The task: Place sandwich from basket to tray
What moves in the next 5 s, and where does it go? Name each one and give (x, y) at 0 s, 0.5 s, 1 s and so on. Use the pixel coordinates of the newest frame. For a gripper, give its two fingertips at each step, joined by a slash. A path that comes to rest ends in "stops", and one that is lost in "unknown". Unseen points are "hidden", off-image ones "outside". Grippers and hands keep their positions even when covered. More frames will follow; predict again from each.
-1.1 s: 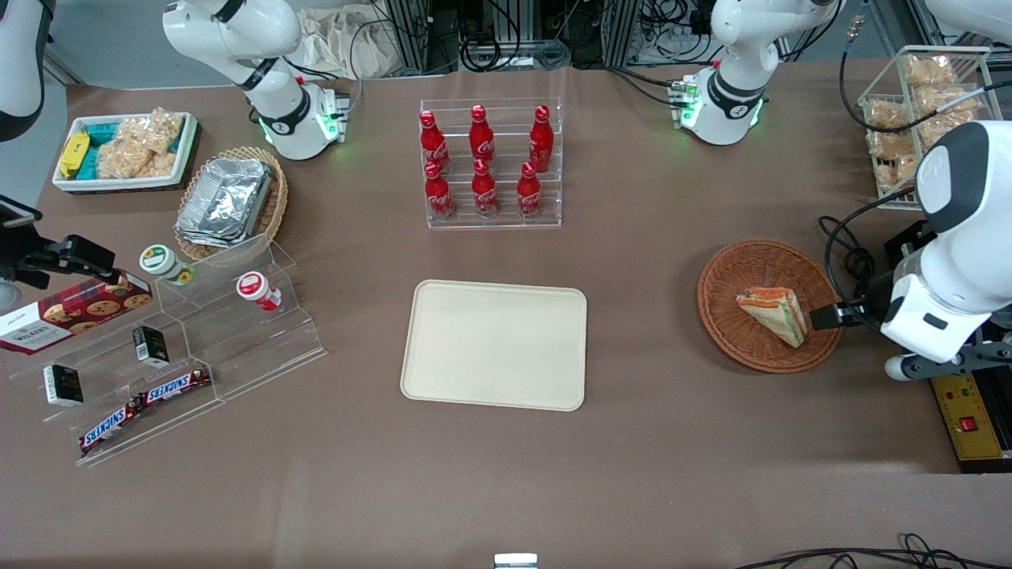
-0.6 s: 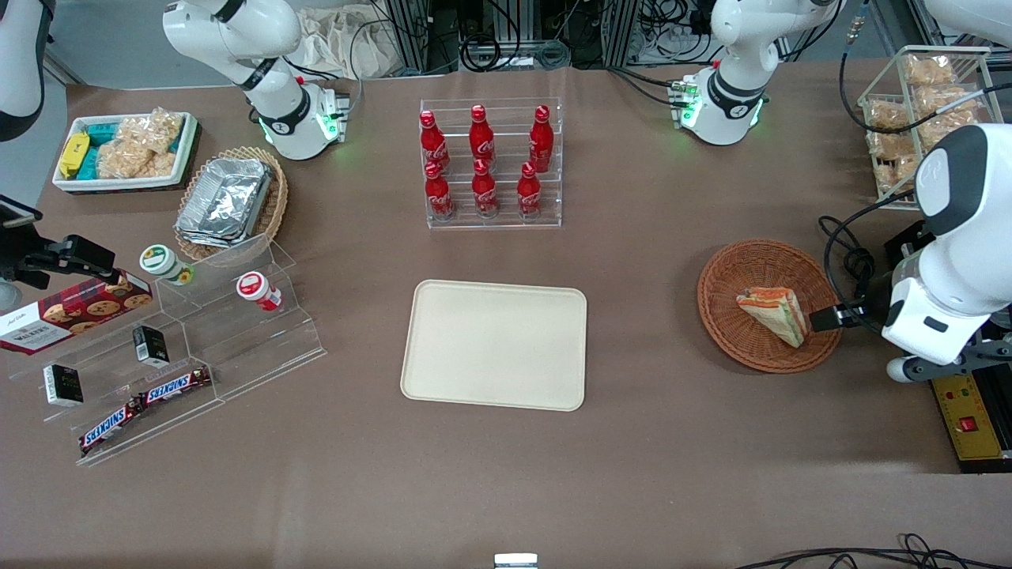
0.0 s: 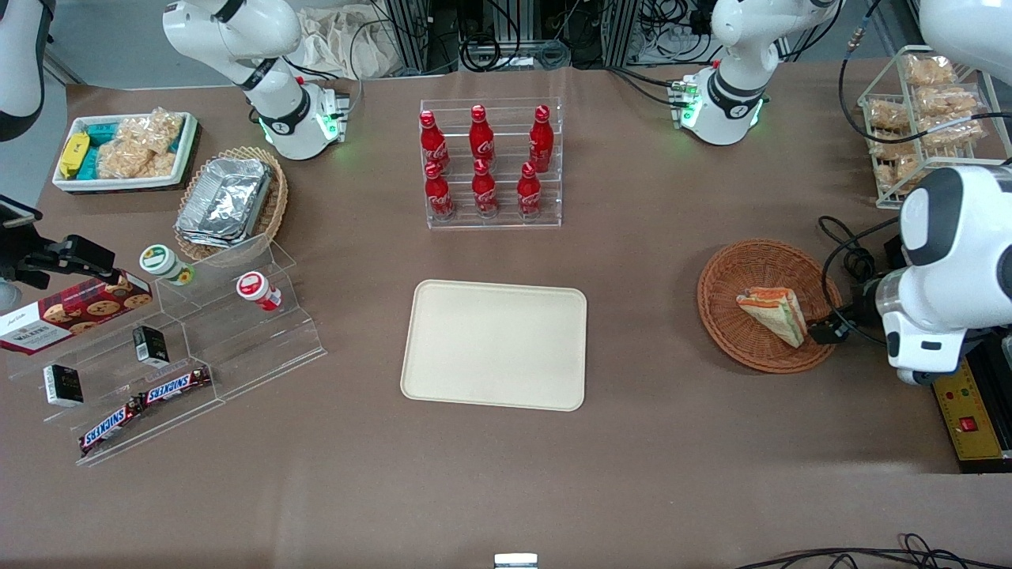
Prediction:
wrapped triangular sandwich: (775, 313) (775, 313) (775, 313) (774, 314) (772, 317) (765, 320) (678, 333) hidden hidden hidden hidden
gripper: (819, 335)/(858, 302) (789, 346)/(811, 309) (783, 338)/(802, 302) (780, 331)/(792, 307) (787, 328)/(792, 318) (777, 328)/(782, 322) (670, 330)/(678, 328) (573, 331)/(581, 330) (550, 342)/(557, 342) (545, 349)/(563, 350) (543, 362)/(589, 364)

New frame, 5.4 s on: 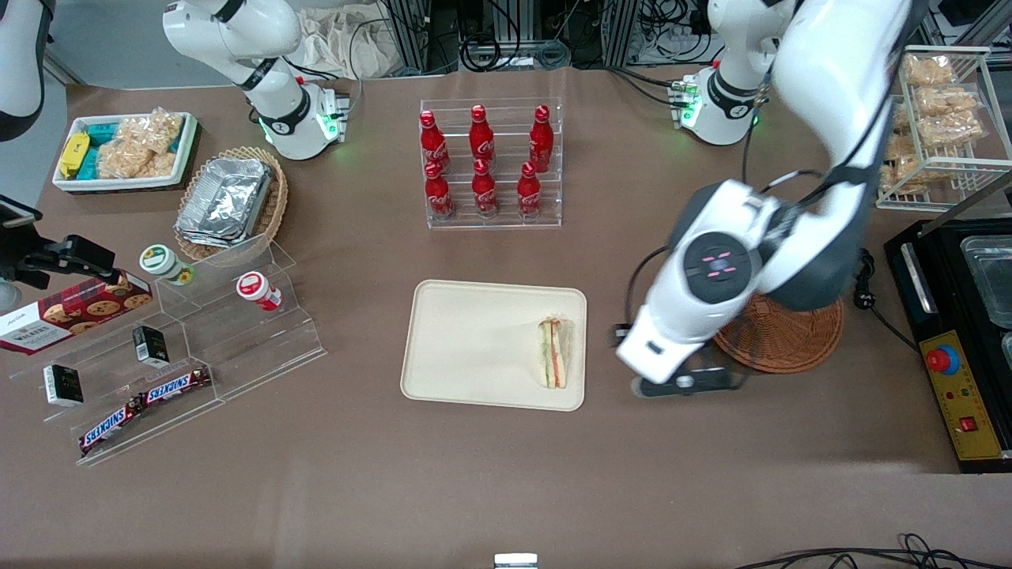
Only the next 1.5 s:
gripper: (627, 354)/(680, 348) (733, 348)/(786, 332) (794, 320)/(852, 308) (848, 320)/(907, 318)

